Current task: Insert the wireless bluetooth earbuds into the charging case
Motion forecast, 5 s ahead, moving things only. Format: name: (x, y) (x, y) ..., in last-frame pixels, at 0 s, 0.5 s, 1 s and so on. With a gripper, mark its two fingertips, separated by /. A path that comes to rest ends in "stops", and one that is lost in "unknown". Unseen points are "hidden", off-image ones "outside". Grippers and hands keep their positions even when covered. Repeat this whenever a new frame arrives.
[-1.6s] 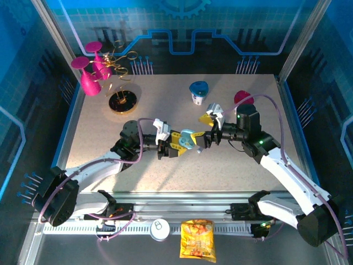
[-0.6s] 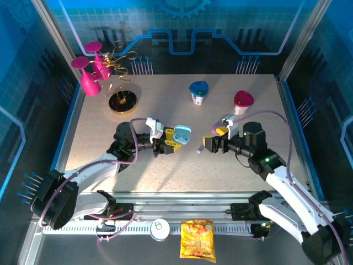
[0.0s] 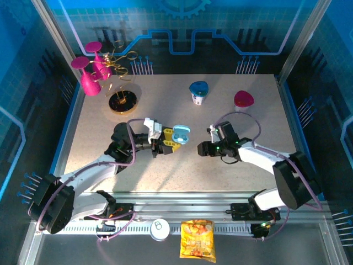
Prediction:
robot's left gripper: (180, 136)/(180, 143) (180, 136)/(180, 143) (180, 136)/(180, 143) (180, 137)/(180, 144) (179, 136)/(179, 143) (173, 137)/(174, 144) (175, 137)/(176, 144) (177, 134)/(178, 142) stops
robot's right gripper: (199, 150)/(207, 150) (196, 149)/(201, 149) (192, 152)/(196, 152) (185, 149)/(190, 149) (194, 146)/(199, 146) (190, 149)/(195, 147) (194, 148)/(194, 148) (194, 148)/(194, 148) (194, 149)/(196, 149) (201, 145)/(206, 145) (190, 147)/(195, 146)

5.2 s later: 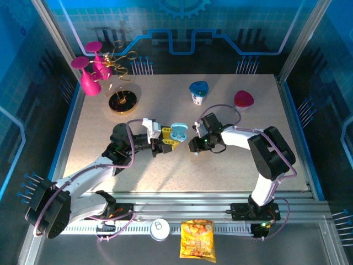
light blue earbud: (198, 151) hidden hidden (195, 158) hidden hidden (192, 158) hidden hidden hidden hidden
robot's right gripper: (190, 149)/(195, 148) (195, 159)/(199, 158) (193, 152)/(198, 151) (190, 154)/(195, 153) (193, 157)/(199, 156) (191, 159)/(196, 158) (185, 155)/(191, 154) (189, 158)/(194, 155) (188, 159)/(191, 157) stops

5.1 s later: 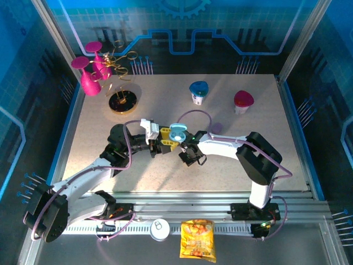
light blue earbud: hidden hidden (194, 144) (193, 142) (197, 140) (192, 136) (186, 135) (181, 134) (180, 134) hidden hidden
robot's right gripper: (189, 159)/(191, 158) (193, 145)/(194, 145) (193, 139)/(194, 140) (193, 139)/(193, 139) (197, 137)/(197, 137) (192, 133)/(192, 133) (185, 137)/(185, 136) (188, 136)/(188, 136) (183, 132)/(183, 132) (179, 132)/(180, 131) (180, 132)/(182, 129)

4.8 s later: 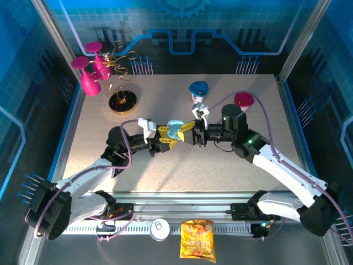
robot's right gripper: (179, 133)/(181, 130) (180, 133)/(183, 129) (184, 133)/(188, 127) (193, 127)/(199, 124) (170, 128)/(177, 126) (152, 133)/(158, 130) (147, 134)/(154, 131) (151, 140)/(155, 138) (152, 141)/(153, 141) (157, 146)/(158, 145) (153, 140)/(157, 137)

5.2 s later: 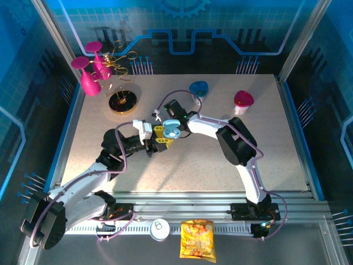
light blue charging case: (172, 129) (172, 129) (168, 126) (163, 122) (159, 119) (157, 117) (156, 116) (154, 115) (153, 112) (155, 112) (159, 113)
light blue earbud: (175, 131) (175, 131) (172, 128) (167, 124) (163, 121) (161, 119) (160, 118) (159, 116) (158, 113) (160, 113) (163, 114)
robot's left gripper: (171, 131)/(173, 138) (171, 131)/(173, 138) (171, 130)/(173, 138) (166, 126)/(169, 133) (158, 121)/(162, 127) (155, 118)/(159, 123) (154, 118)/(159, 123) (154, 118)/(159, 123) (153, 115)/(158, 121) (155, 113)/(159, 119) (159, 115)/(163, 121)
robot's right gripper: (150, 138)/(154, 136) (149, 143)/(152, 141) (158, 154)/(161, 152) (159, 151)/(163, 149) (160, 155)/(165, 152) (156, 155)/(161, 151) (156, 155)/(160, 152) (158, 155)/(159, 154) (165, 155)/(166, 154) (184, 134)/(185, 134) (180, 117)/(181, 116)

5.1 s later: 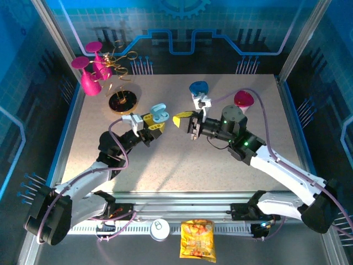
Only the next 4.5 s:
light blue earbud: (174, 121) hidden hidden hidden hidden hidden hidden (156, 120) stops
robot's right gripper: (176, 118)/(176, 117) (155, 115)/(155, 115) (153, 116)/(153, 116) (155, 119)/(156, 119) (155, 121)/(157, 119) (155, 121)/(159, 117) (158, 118)/(164, 112) (158, 114)/(160, 111) (157, 118)/(159, 115) (162, 108)/(167, 103)

